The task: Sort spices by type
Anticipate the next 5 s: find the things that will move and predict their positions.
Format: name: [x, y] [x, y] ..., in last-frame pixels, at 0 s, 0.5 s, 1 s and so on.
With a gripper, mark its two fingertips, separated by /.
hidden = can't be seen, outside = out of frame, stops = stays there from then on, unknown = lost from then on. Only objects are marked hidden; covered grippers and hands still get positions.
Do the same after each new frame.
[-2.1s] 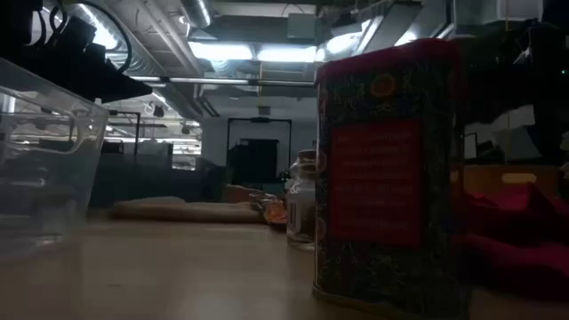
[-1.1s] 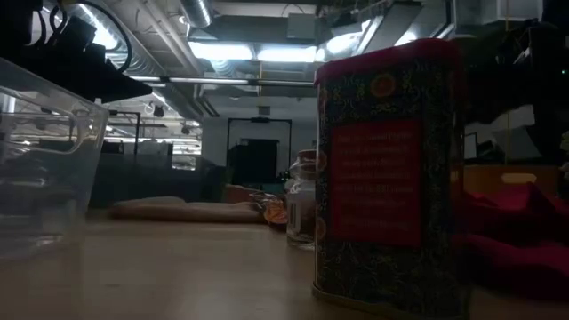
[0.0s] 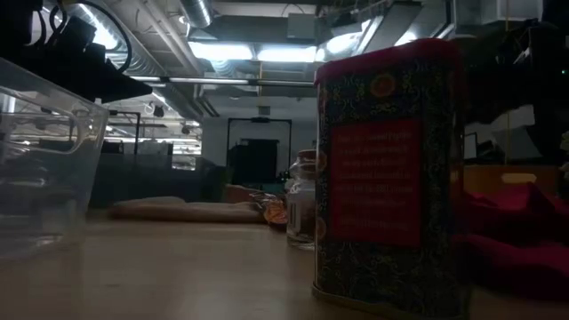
robot's right gripper: [442, 86]/[441, 87] [441, 77]/[440, 85] [437, 72]/[441, 76] [423, 97]/[427, 92] [416, 145]/[415, 140] [414, 128]/[413, 123] [426, 134]/[416, 132] [425, 158]/[417, 156] [443, 153]/[443, 153] [435, 113]/[435, 113] [467, 124]/[467, 124]

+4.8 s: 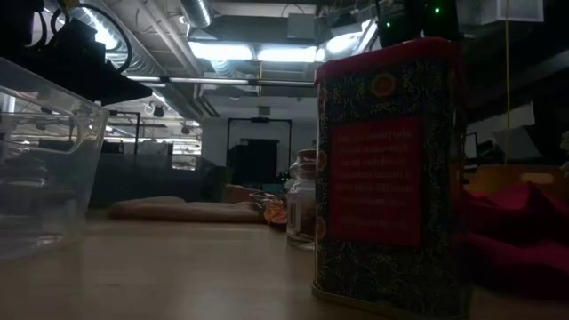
robot's left gripper: [152, 93]/[152, 93] [152, 93]/[152, 93] [152, 93]/[152, 93] [152, 93]/[152, 93] [153, 67]/[153, 67] [155, 59]/[154, 53] [184, 57]/[184, 45] [244, 88]/[245, 75] [257, 157]/[261, 147] [257, 187]/[262, 179] [256, 198]/[261, 191]
robot's right gripper: [454, 113]/[454, 113] [470, 143]/[470, 143] [477, 150]/[476, 150] [481, 150]/[475, 146] [483, 142]/[477, 139] [460, 123]/[457, 121] [435, 106]/[434, 105] [421, 99]/[420, 104] [417, 95]/[417, 101] stops

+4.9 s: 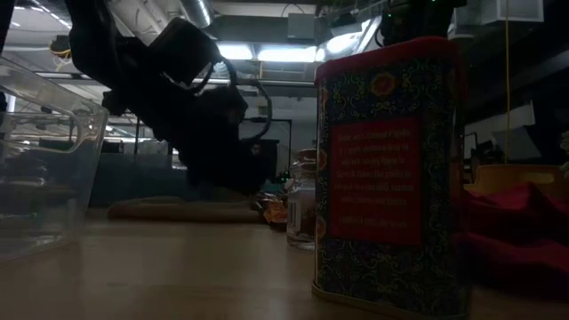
orange spice packet: [277, 212] [279, 212] [280, 212] [281, 213] [285, 207] [290, 201] [288, 207] [286, 213] stops
robot's left gripper: [255, 195]/[259, 187] [261, 208]/[266, 201] [267, 202]/[270, 196] [268, 199]/[268, 199] [284, 175]/[284, 175] [296, 161]/[296, 161] [288, 174]/[288, 174] [286, 179]/[286, 179] stops
robot's right gripper: [414, 95]/[414, 101] [414, 95]/[414, 101] [414, 95]/[414, 101] [414, 95]/[414, 101] [399, 82]/[399, 91] [372, 45]/[365, 59] [345, 122]/[339, 130] [319, 151]/[318, 160] [321, 166]/[320, 174] [326, 179]/[323, 187] [327, 172]/[324, 183]

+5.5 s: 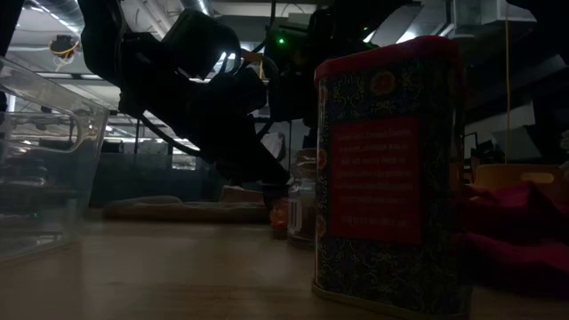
orange spice packet: [286, 216] [291, 182] [295, 148] [320, 124] hidden hidden [452, 158] [456, 164] [460, 171] [463, 176] [465, 180]
robot's left gripper: [285, 179]/[285, 179] [288, 147]/[288, 147] [260, 109]/[260, 109] [247, 90]/[247, 90] stops
robot's right gripper: [319, 181]/[318, 186] [324, 163]/[323, 163] [319, 120]/[319, 120] [343, 100]/[343, 100] [360, 84]/[360, 84] [419, 73]/[419, 73] [465, 113]/[465, 113] [485, 136]/[485, 136] [475, 134]/[475, 134] [470, 142]/[470, 142] [472, 149]/[473, 149]

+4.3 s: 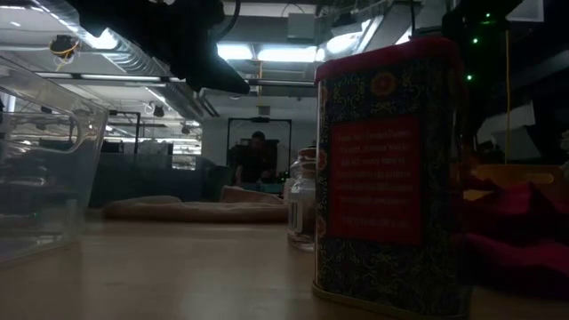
robot's right gripper: [470, 141]/[470, 141] [471, 148]/[472, 147] [472, 150]/[473, 149] [470, 153]/[475, 147] [462, 131]/[467, 125] [410, 142]/[418, 142] [395, 162]/[402, 162] [386, 159]/[394, 159] [383, 164]/[396, 164] [378, 180]/[389, 178] [376, 177]/[384, 176]

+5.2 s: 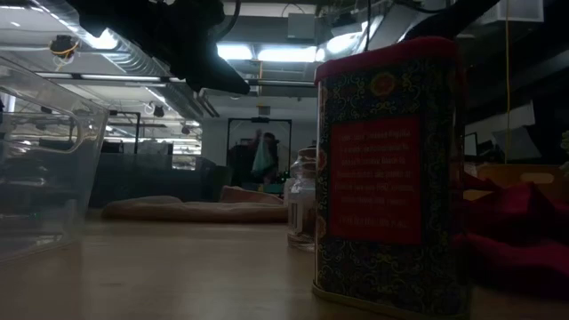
small red spice box: hidden hidden hidden [229, 112] [193, 134] [196, 148] hidden hidden hidden hidden hidden
robot's left gripper: [247, 90]/[247, 90] [248, 89]/[248, 89] [226, 51]/[226, 51] [205, 46]/[205, 46] [190, 35]/[190, 35] [186, 41]/[186, 41] [182, 48]/[182, 48] [170, 68]/[169, 61] [55, 121]/[59, 107] [31, 136]/[42, 128] [26, 156]/[35, 151]
robot's right gripper: [367, 165]/[376, 165] [321, 108]/[329, 116] [282, 83]/[289, 93] [227, 87]/[235, 99] [194, 123]/[203, 132] [200, 136]/[209, 142] [199, 134]/[209, 141] [242, 73]/[249, 81] [301, 43]/[303, 57] [330, 13]/[322, 35] [390, 25]/[380, 34]

